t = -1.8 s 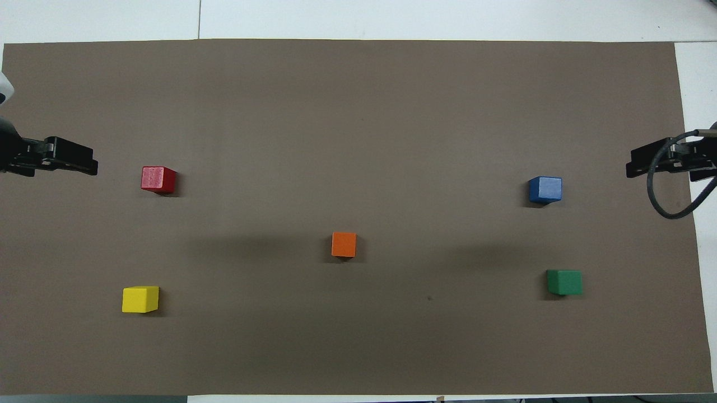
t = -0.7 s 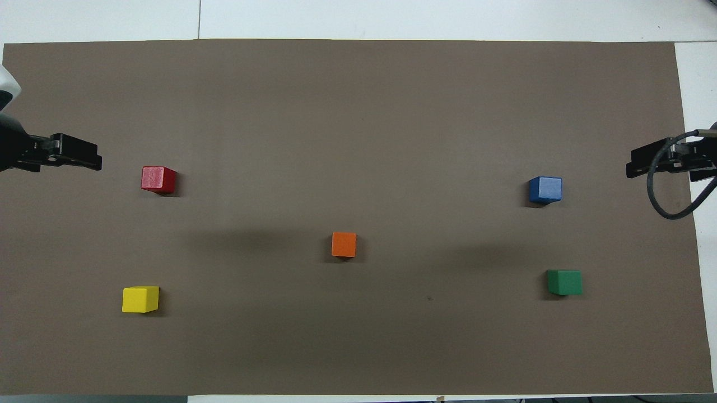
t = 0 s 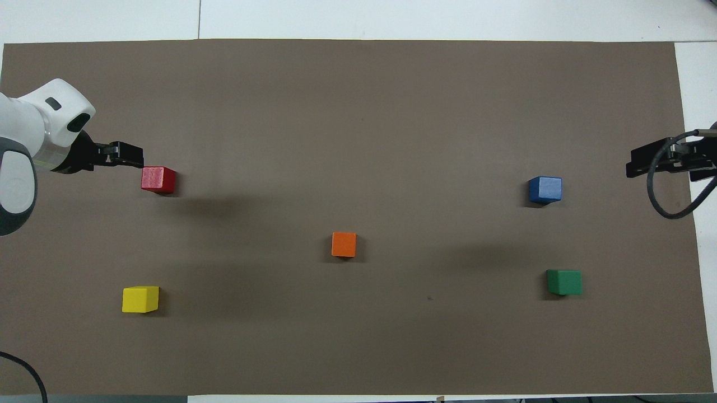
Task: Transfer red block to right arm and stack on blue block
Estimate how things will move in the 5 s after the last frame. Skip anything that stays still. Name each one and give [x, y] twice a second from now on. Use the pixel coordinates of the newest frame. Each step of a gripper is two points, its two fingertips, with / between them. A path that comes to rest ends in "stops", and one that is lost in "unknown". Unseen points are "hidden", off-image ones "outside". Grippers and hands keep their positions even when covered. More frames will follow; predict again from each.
red block: [158, 179] [158, 179] [158, 179] [158, 179] [154, 182] [212, 181] [272, 180] [327, 176] [342, 171] [366, 186] [353, 186]
robot's left gripper: [136, 157]/[89, 160] [144, 162]/[101, 164] [170, 169]/[130, 169] [171, 171]/[138, 171] [161, 170]/[138, 175] [187, 167]/[165, 187] [282, 161]/[273, 192] [331, 158]/[328, 191] [348, 152]/[348, 186] [367, 168]/[368, 201] [351, 168]/[352, 201]
robot's right gripper: [692, 174]/[632, 170] [692, 174]/[632, 170] [710, 183]/[650, 178] [657, 176]/[612, 171] [562, 187]/[554, 178] [476, 183]/[488, 172] [400, 176]/[429, 161] [345, 184]/[377, 169] [344, 181]/[376, 167] [338, 182]/[369, 168] [336, 179]/[366, 164]

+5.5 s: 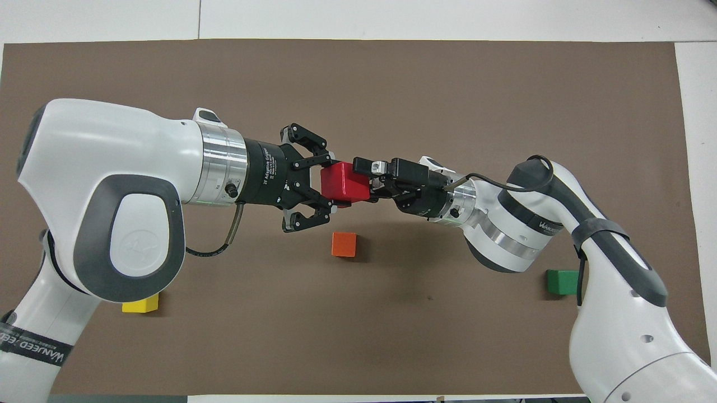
red block: [345, 182] [343, 179] [341, 169] [374, 162] [419, 157] [499, 167] [575, 177] [591, 180] [571, 172] [558, 175] [555, 181]
robot's left gripper: [345, 164]/[347, 197] [344, 161]/[346, 195] [311, 129]/[318, 190] [237, 113]/[241, 172] [170, 119]/[160, 173] [152, 148]/[116, 184] [114, 166]/[55, 178] [118, 192]/[57, 202] [131, 192]/[73, 200] [123, 186]/[65, 196] [117, 170]/[58, 180]
robot's right gripper: [329, 177]/[355, 164] [326, 172]/[344, 163] [325, 161]/[341, 151] [329, 153]/[333, 140] [410, 151]/[403, 138] [498, 157]/[480, 151] [583, 167]/[555, 166] [604, 173]/[574, 172] [581, 162]/[553, 160] [566, 171]/[540, 166] [566, 174]/[540, 170]

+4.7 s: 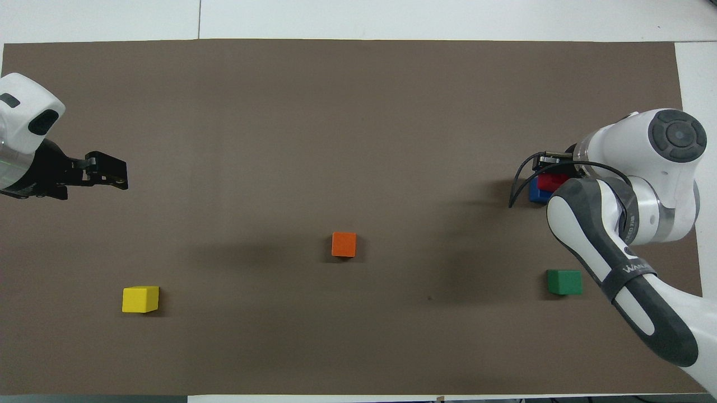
robot's left gripper: [119, 178]/[61, 188] [119, 168]/[60, 177] [128, 166]/[69, 173] [129, 166]/[69, 170] [128, 168]/[68, 166] [127, 168]/[67, 166] stops
robot's right gripper: [565, 172]/[540, 168] [568, 179]/[542, 175] [570, 179]/[544, 174] [567, 178]/[541, 174] [567, 179]/[541, 174] [570, 180]/[539, 174] [577, 179]/[535, 172] [589, 162]/[542, 156] [648, 180]/[592, 183] [663, 181]/[606, 186] [673, 180]/[615, 186]

